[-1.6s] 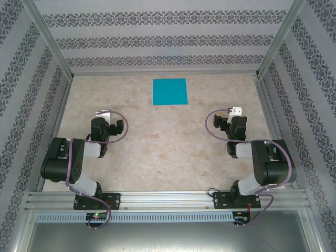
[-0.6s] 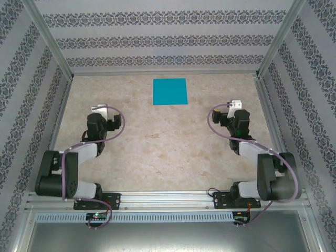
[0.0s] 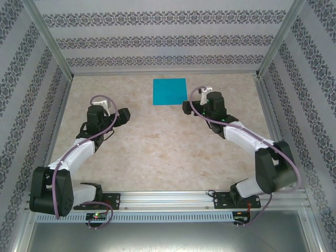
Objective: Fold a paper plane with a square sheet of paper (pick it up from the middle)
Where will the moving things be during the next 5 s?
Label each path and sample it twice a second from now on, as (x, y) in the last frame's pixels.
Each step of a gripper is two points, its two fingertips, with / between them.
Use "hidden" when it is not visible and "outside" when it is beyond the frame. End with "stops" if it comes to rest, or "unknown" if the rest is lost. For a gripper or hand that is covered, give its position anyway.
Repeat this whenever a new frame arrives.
teal square paper sheet: (170, 91) (170, 91) (170, 91) (170, 91) (170, 91) (173, 94) (177, 101) (182, 107) (183, 109) (183, 110) (178, 114)
robot's left gripper: (111, 115)/(127, 111) (127, 119)/(141, 115) (130, 120)/(144, 115) (130, 121)/(144, 116) (130, 122)/(144, 117) (130, 123)/(144, 119) stops
robot's right gripper: (186, 102)/(203, 101) (172, 93)/(188, 94) (166, 95)/(182, 96) (165, 99)/(181, 100) (166, 100)/(181, 101) (166, 104)/(181, 105) (173, 114)/(187, 114) (174, 130)/(189, 128) (173, 113)/(190, 117) (176, 116)/(190, 121) (172, 122)/(186, 125)

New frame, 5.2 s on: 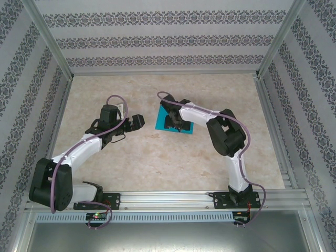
teal square paper sheet: (176, 117) (166, 131) (171, 137) (170, 136) (170, 136) stops
robot's left gripper: (128, 123)/(143, 120) (127, 126)/(142, 122) (124, 132)/(139, 129) (123, 134)/(138, 130) (123, 134)/(138, 131) (123, 136)/(138, 133) stops
robot's right gripper: (171, 127)/(184, 128) (164, 143)/(179, 141) (166, 151)/(181, 149) (165, 135)/(182, 138) (165, 134)/(181, 136) (163, 133)/(179, 133) (161, 133)/(177, 133) stops

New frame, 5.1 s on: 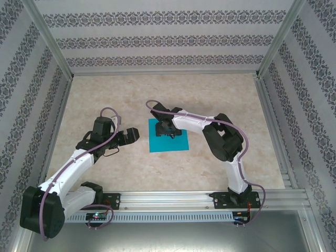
teal square paper sheet: (168, 134) (169, 134) (169, 133) (167, 134) (164, 137) (161, 140) (165, 142) (168, 143) stops
robot's left gripper: (123, 137)/(138, 134) (123, 137)/(138, 134) (123, 138)/(138, 134) (123, 138)/(138, 135) (120, 132)/(136, 129) (129, 131)/(143, 127) (144, 136)/(156, 132) (157, 141)/(160, 140) (164, 142)/(164, 142) (165, 142)/(165, 142) (166, 140)/(167, 140)
robot's right gripper: (162, 132)/(175, 132) (163, 132)/(175, 132) (165, 131)/(173, 131) (166, 132)/(170, 132) (154, 125)/(157, 125) (159, 136)/(162, 137) (168, 139)/(171, 140) (171, 142)/(175, 143) (172, 141)/(176, 143) (174, 138)/(181, 139) (173, 137)/(181, 139)

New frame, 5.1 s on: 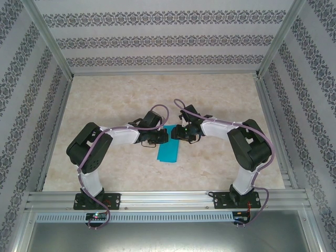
robot's left gripper: (167, 140)/(168, 140) (165, 138)/(167, 138) (158, 139)/(164, 138) (154, 135)/(162, 135) (151, 137)/(161, 137) (151, 138)/(161, 137) (152, 139)/(161, 139) (152, 140)/(161, 139) (157, 142)/(163, 142) (163, 141)/(166, 141) (165, 142)/(167, 142)

